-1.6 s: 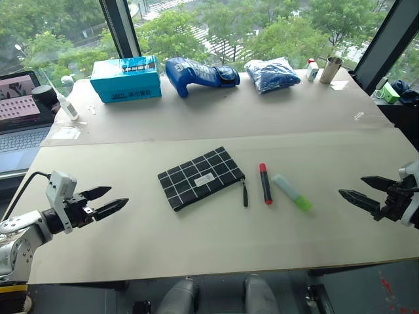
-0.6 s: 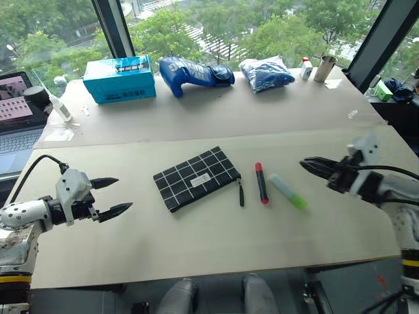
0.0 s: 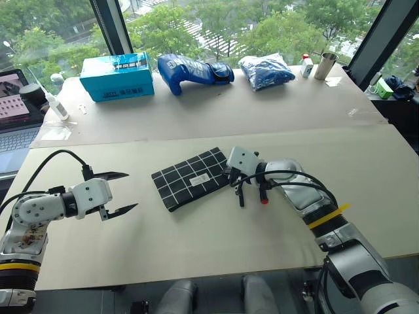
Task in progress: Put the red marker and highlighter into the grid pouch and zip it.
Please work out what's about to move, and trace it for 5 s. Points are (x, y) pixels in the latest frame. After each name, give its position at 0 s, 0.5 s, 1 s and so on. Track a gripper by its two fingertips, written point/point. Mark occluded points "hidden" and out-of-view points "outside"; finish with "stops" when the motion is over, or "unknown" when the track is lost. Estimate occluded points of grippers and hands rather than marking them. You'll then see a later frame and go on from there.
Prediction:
black grid zipper pouch: (196, 179) (197, 179) (198, 178) (197, 177) (195, 174) (195, 172) (195, 170) (196, 169) stops
left gripper: (129, 175)/(138, 203) (156, 172)/(162, 201) (178, 174)/(181, 198) (185, 187)/(186, 193) (185, 189)/(185, 192) (183, 185)/(184, 188) (183, 181)/(184, 184) (184, 179)/(185, 182) (185, 177)/(187, 181) stops
right gripper: (221, 171)/(224, 174) (221, 174)/(224, 177) (221, 176)/(223, 179) (222, 172)/(222, 177) (237, 152)/(228, 164) (262, 143)/(246, 159) (244, 162)/(229, 179) (234, 165)/(225, 175) (221, 171)/(219, 174) (202, 183)/(199, 186) (192, 179)/(189, 184)

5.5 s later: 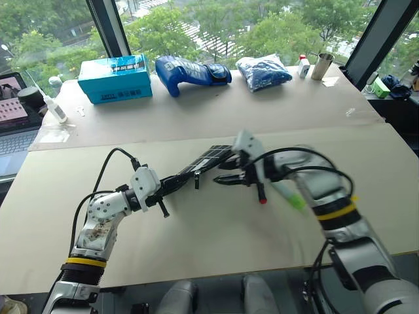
black grid zipper pouch: (200, 167) (202, 168) (206, 168) stops
red-capped black marker: (260, 183) (262, 183) (261, 183) (256, 184) (230, 186) (213, 187) (210, 187) stops
green highlighter: (287, 192) (289, 192) (287, 192) (286, 191) (288, 187) (275, 171) (261, 165) (255, 167) (246, 169) (236, 169) hidden
left gripper: (187, 175)/(189, 179) (188, 177)/(189, 181) (191, 176)/(192, 179) (192, 177)/(194, 180) (192, 176)/(194, 180) (193, 176)/(194, 179) (194, 176)/(196, 179) (196, 178)/(197, 181) (198, 181)/(199, 184) stops
right gripper: (217, 167)/(213, 180) (302, 169)/(292, 181) (301, 180)/(290, 190) (288, 187)/(278, 198) (289, 185)/(282, 192) (276, 167)/(271, 178) (262, 158)/(258, 172) (254, 160)/(251, 173) (242, 162)/(239, 174) (226, 163)/(225, 175) (216, 165)/(215, 178)

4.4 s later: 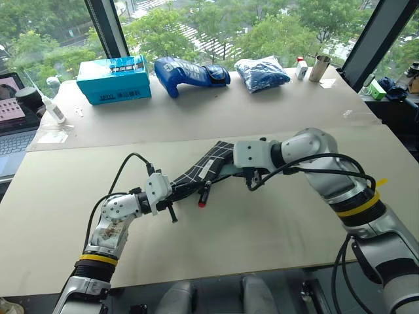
black grid zipper pouch: (207, 169) (207, 170) (206, 171) (206, 164) (192, 155) (190, 154) (191, 156) (192, 156) (192, 156) (194, 157) (198, 157)
red-capped black marker: (208, 187) (208, 187) (209, 187) (208, 186) (207, 186) (204, 186) (201, 187) (204, 186) (228, 177) (241, 150) (214, 156)
green highlighter: (236, 169) hidden hidden (225, 156) hidden hidden hidden hidden hidden hidden hidden
left gripper: (199, 183)/(200, 186) (199, 182)/(201, 186) (200, 181)/(201, 185) (193, 169)/(195, 172) (180, 161)/(182, 164) (179, 160)/(181, 164) (181, 162)/(183, 166) (181, 162)/(183, 166) (181, 162)/(183, 166) (181, 164)/(183, 168) (185, 164)/(187, 168)
right gripper: (228, 162)/(227, 175) (218, 165)/(217, 178) (208, 168)/(207, 181) (252, 119)/(246, 151) (231, 156)/(214, 170) (223, 165)/(204, 173) (214, 170)/(198, 176) (207, 173)/(196, 178) (218, 164)/(210, 173) (228, 141)/(224, 151) (196, 149)/(195, 163)

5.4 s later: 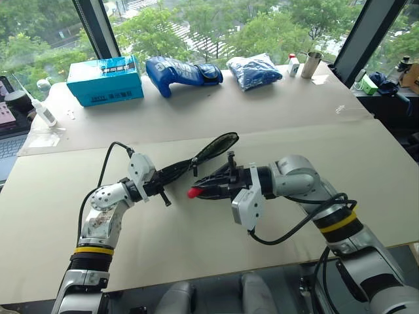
red-capped black marker: (211, 183) (207, 177) (204, 170) (198, 161) (201, 161) (203, 158) (205, 156) (208, 157) stops
right gripper: (192, 186)/(195, 196) (187, 180)/(191, 191) (182, 170)/(186, 181) (177, 157)/(178, 169) (183, 157)/(183, 169) (196, 138)/(198, 163) (226, 108)/(219, 136) (228, 124)/(214, 143) (221, 134)/(208, 148) (214, 142)/(205, 151) (206, 150)/(202, 154)

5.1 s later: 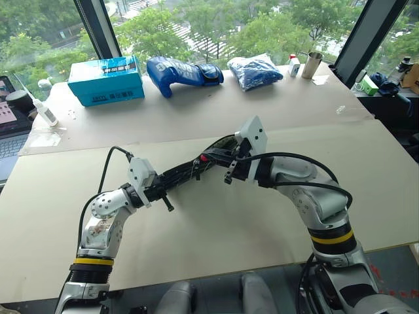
black grid zipper pouch: (200, 164) (200, 164) (202, 164) (206, 167) (207, 170) (213, 174) (222, 179) (221, 177) (215, 176) (218, 183) (219, 188)
left gripper: (187, 170)/(189, 174) (187, 170)/(189, 174) (187, 171)/(189, 175) (190, 176)/(192, 179) (193, 180)/(194, 184) (197, 183)/(199, 187) (205, 187)/(206, 190) (204, 186)/(206, 189) (199, 185)/(200, 190) (201, 190)/(200, 199) (202, 191)/(195, 207)
right gripper: (204, 151)/(202, 154) (207, 157)/(204, 160) (221, 144)/(216, 149) (224, 186)/(216, 198) (199, 186)/(194, 193) (216, 187)/(213, 190) (250, 186)/(247, 189) (271, 180)/(267, 186) (282, 180)/(277, 190) (281, 190)/(276, 206) (281, 198)/(276, 217)

